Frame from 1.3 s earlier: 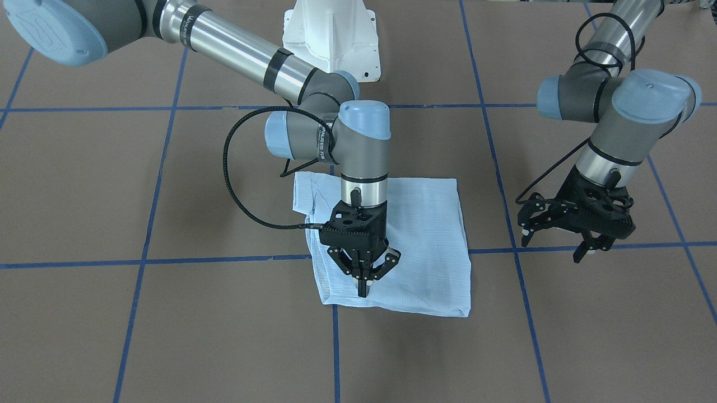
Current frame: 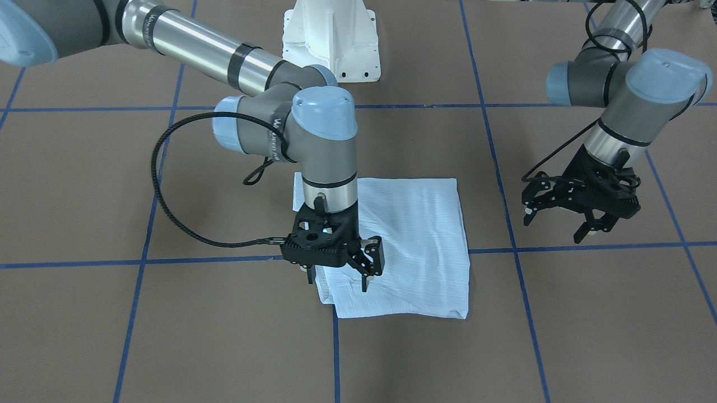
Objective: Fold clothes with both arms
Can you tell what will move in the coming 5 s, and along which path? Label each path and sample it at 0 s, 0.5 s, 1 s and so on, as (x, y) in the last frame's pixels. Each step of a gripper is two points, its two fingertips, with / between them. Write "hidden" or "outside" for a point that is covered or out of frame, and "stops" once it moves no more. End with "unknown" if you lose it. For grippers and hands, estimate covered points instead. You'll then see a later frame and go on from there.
robot's left gripper: (574, 239)/(528, 223) (640, 208)/(590, 190) outside/(716, 163) outside outside outside outside stops
robot's right gripper: (361, 289)/(312, 282) (225, 270)/(168, 267) (24, 239)/outside outside outside outside stops

